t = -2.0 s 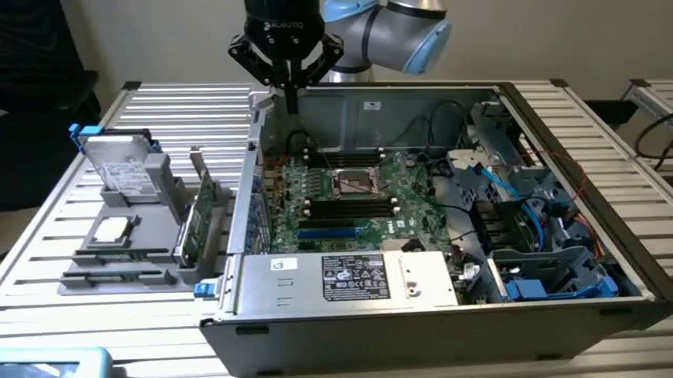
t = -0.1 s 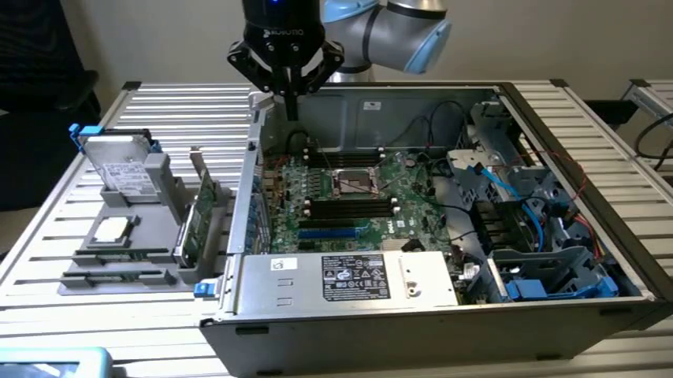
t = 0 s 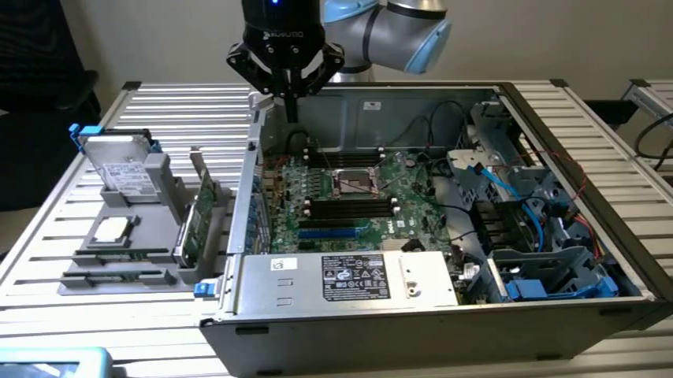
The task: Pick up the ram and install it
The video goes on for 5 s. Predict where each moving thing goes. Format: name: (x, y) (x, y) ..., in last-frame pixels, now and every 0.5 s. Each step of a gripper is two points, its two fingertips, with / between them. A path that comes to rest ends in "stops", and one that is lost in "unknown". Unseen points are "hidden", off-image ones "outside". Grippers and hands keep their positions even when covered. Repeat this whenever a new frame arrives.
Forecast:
gripper: (293, 120)/(292, 120) (289, 125)/(288, 125) (279, 126)/(278, 126) (265, 126)/(264, 126) (249, 126)/(249, 126) (234, 126)/(233, 126) (218, 126)/(217, 126) (202, 128)/(202, 128) (192, 136)/(192, 136) (185, 148)/(184, 147) (175, 160)/(175, 160)

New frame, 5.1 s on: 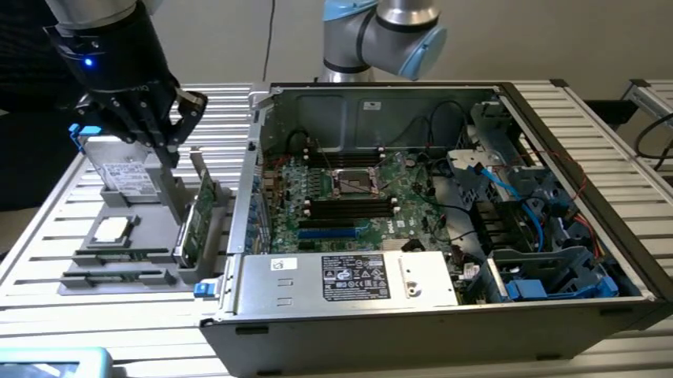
gripper: (173, 162)/(173, 162) (163, 172)/(162, 172) (151, 178)/(150, 178) (139, 183)/(138, 183) (131, 188)/(130, 188) (124, 193)/(124, 193) (116, 198)/(115, 198) (110, 202)/(110, 202) stops

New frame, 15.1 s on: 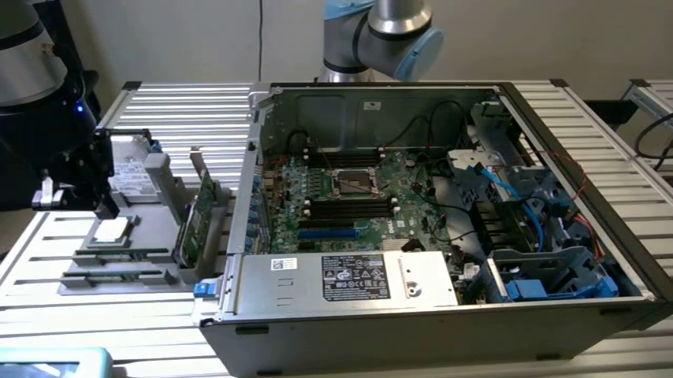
gripper: (109, 216)/(108, 216) (109, 214)/(107, 219) (110, 212)/(103, 227) (107, 215)/(100, 232) (109, 221)/(102, 237) (110, 229)/(103, 246) (112, 235)/(106, 252) (115, 240)/(108, 257) (116, 247)/(110, 264) (119, 253)/(113, 271) (122, 257)/(116, 275)

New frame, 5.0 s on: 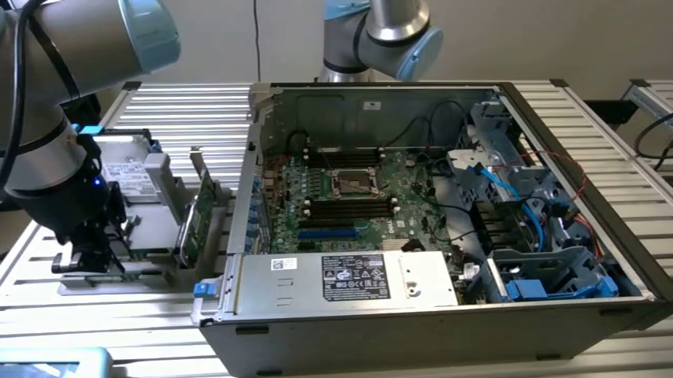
green RAM stick: (117, 277) (117, 277) (117, 277) (117, 277) (117, 277) (116, 275) (113, 271) (107, 264) (101, 255) (95, 246) (88, 237)
gripper: (122, 257)/(116, 275) (124, 263)/(118, 280) (126, 266)/(121, 283) (128, 268)/(122, 285) (129, 268)/(124, 284) (125, 275)/(124, 277) (119, 271)/(119, 272) (112, 263)/(111, 265) (104, 255)/(103, 257) (98, 246)/(97, 248) (99, 235)/(98, 237)

